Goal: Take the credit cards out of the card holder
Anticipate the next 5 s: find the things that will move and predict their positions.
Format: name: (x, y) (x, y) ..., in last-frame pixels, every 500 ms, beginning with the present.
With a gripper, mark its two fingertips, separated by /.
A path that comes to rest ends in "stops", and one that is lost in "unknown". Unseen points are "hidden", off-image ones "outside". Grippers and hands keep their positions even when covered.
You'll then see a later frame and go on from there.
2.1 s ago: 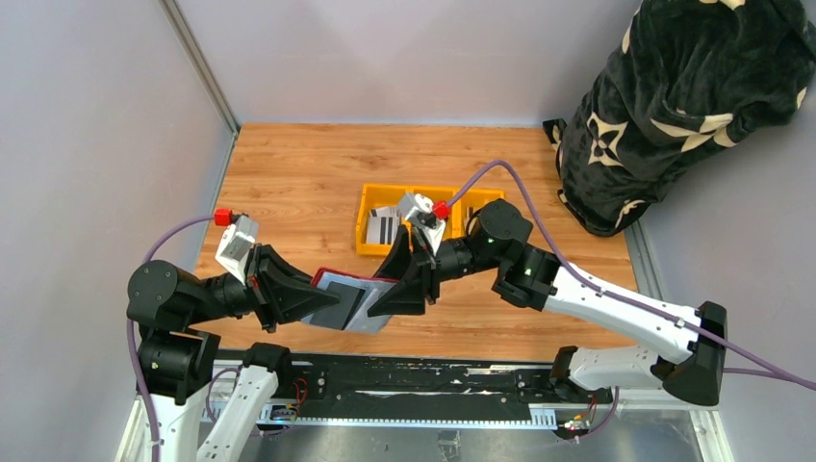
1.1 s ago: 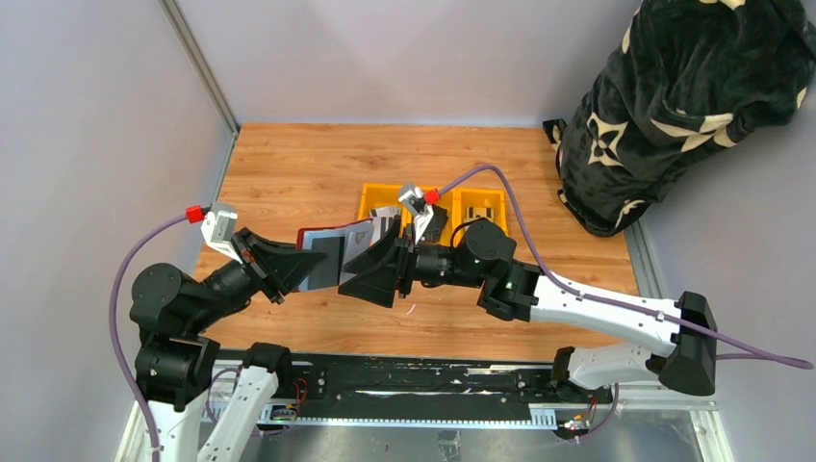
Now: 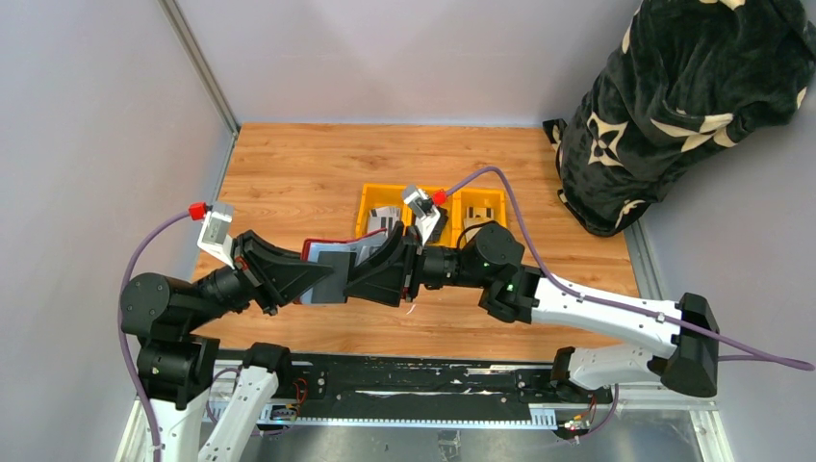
black card: (333, 277) (334, 282) (337, 281) (335, 277) (334, 276) (337, 278) (343, 279) (353, 280) (395, 250) (438, 209) (435, 214)
robot's right gripper: (343, 288)/(343, 278) (347, 283)/(346, 283) (352, 280)/(352, 280) (361, 281)/(359, 277) (350, 279)/(348, 273) (350, 277)/(350, 277) (357, 278)/(356, 276) (349, 276)/(349, 276) (396, 264)/(396, 264) (440, 212)/(440, 212) (421, 204)/(421, 204)

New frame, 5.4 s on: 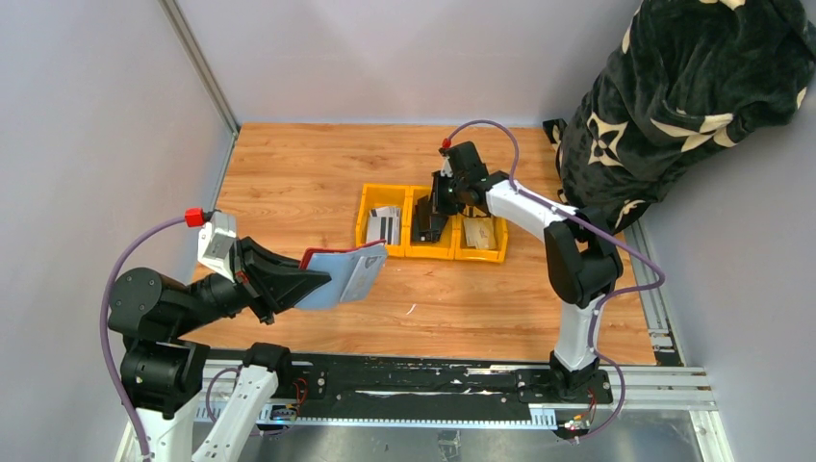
red card holder: (340, 276) (344, 286) (347, 295) (342, 305) (357, 294) (353, 290) (350, 296) (352, 301) (349, 291) (344, 282) (343, 283)
silver card: (363, 276) (366, 288) (369, 297) (362, 307) (376, 309) (369, 311) (360, 314) (358, 315) (348, 308) (336, 300) (333, 298)
robot's left gripper: (330, 271)/(330, 271) (332, 279)/(332, 279) (336, 291)/(336, 291) (338, 301)/(338, 302) (334, 283)/(338, 324) (327, 283)/(330, 296) (330, 292)/(330, 292) (333, 304)/(333, 304) (330, 274)/(340, 318) (332, 281)/(333, 292) (333, 280)/(334, 284)
robot's right gripper: (426, 212)/(426, 212) (423, 203)/(439, 205) (387, 213)/(394, 185) (357, 322)/(345, 289) (353, 295)/(353, 295) (359, 277)/(359, 277) (352, 296)/(349, 270) (347, 296)/(347, 293) (363, 285)/(363, 285) (352, 265)/(352, 264) (341, 263)/(346, 242)

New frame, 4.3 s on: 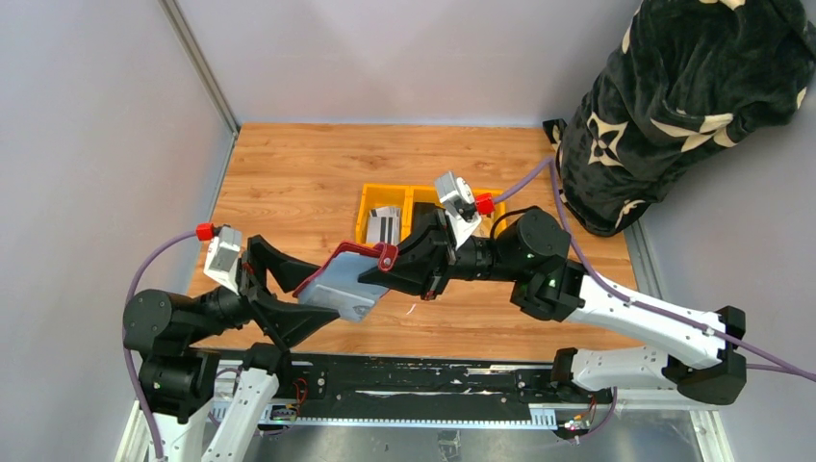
red card holder: (344, 282) (343, 283) (342, 283) (344, 283) (349, 281) (354, 280) (352, 280) (355, 271) (347, 254) (351, 267) (351, 271)
silver card: (338, 301) (335, 299) (331, 296) (330, 293) (331, 288) (331, 284) (329, 284) (332, 275) (330, 257) (333, 271) (333, 274)
robot's left gripper: (332, 271)/(338, 308) (332, 278)/(333, 282) (332, 287)/(334, 291) (325, 274)/(337, 311) (331, 274)/(335, 303) (330, 270)/(334, 293) (332, 277)/(334, 288) (335, 275)/(336, 279) (331, 257)/(334, 260) (335, 269)/(337, 273) (336, 274)/(337, 278)
robot's right gripper: (358, 273)/(358, 272) (350, 265)/(354, 246) (341, 282)/(343, 266) (361, 280)/(361, 278) (359, 276)/(359, 274) (363, 275)/(363, 274) (364, 276)/(364, 275) (367, 284)/(368, 264) (395, 258)/(400, 231) (349, 288)/(355, 266) (345, 281)/(350, 268)

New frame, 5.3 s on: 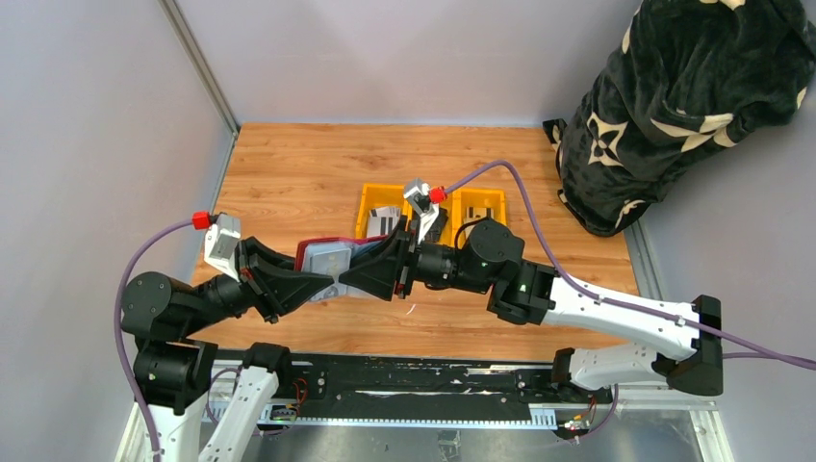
silver card: (329, 273) (332, 277) (334, 281) (334, 282) (332, 285) (334, 287) (335, 286) (333, 283) (329, 283) (332, 290) (332, 291)
robot's left gripper: (333, 273)/(334, 277) (337, 273)/(339, 287) (340, 280)/(339, 284) (338, 283)/(338, 287) (337, 282)/(337, 286) (337, 284)/(336, 290) (337, 283)/(337, 287) (337, 279)/(337, 283) (337, 278)/(335, 294) stops
robot's right gripper: (339, 275)/(342, 266) (344, 272)/(344, 272) (351, 275)/(351, 275) (360, 276)/(360, 275) (350, 290)/(349, 280) (350, 284)/(350, 284) (360, 286)/(360, 286) (353, 294)/(352, 282) (344, 285)/(344, 285) (347, 292)/(347, 292) (353, 295)/(352, 290)

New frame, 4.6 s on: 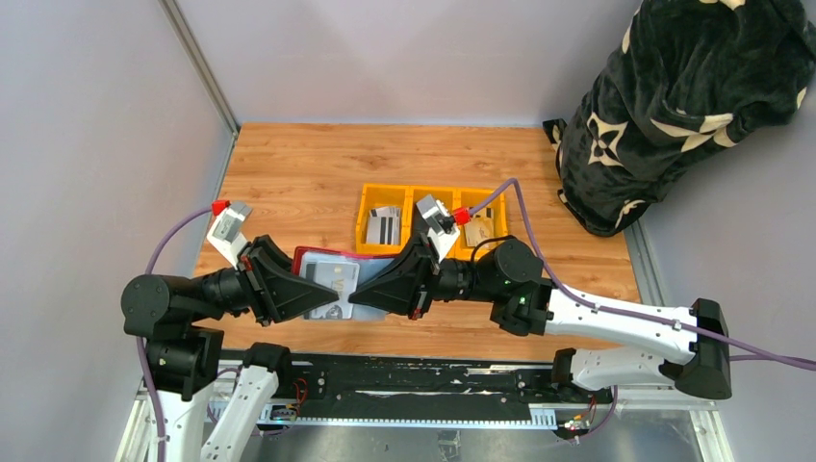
silver card: (333, 291) (332, 291) (334, 292) (341, 294) (347, 296) (347, 294) (349, 294) (357, 284) (400, 235) (435, 191) (389, 204)
robot's right gripper: (349, 292)/(349, 292) (353, 297)/(352, 288) (348, 290)/(348, 290) (357, 292)/(357, 292) (366, 296)/(366, 296) (357, 299)/(357, 297) (366, 299)/(366, 299) (360, 301)/(358, 296) (393, 279)/(393, 279) (439, 193)/(439, 193) (385, 203)/(385, 203)

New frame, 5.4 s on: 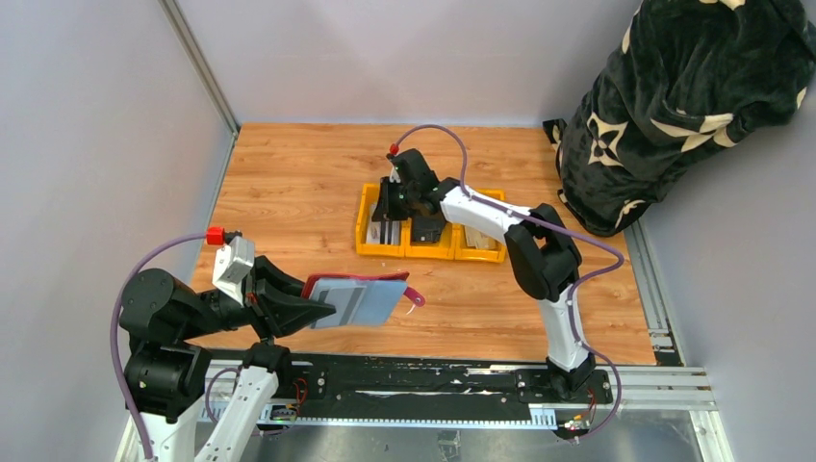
red card holder: (354, 300) (356, 301) (361, 297) (367, 293) stops
robot's left gripper: (335, 298)/(336, 304) (335, 299)/(336, 306) (359, 282)/(361, 286) (383, 286)/(385, 290) (358, 269)/(363, 287) (370, 293)/(373, 309) (374, 295)/(377, 312) (333, 207)/(355, 240) (299, 243)/(330, 251) (288, 230)/(321, 235) (281, 216)/(316, 219)
robot's right gripper: (372, 219)/(377, 219) (369, 202)/(394, 201) (407, 244)/(427, 236) (448, 240)/(473, 237) (455, 237)/(482, 238) (455, 238)/(482, 239) (465, 239)/(493, 240) (525, 214)/(564, 223) (562, 230)/(601, 242) (564, 236)/(599, 249) (545, 233)/(581, 238)

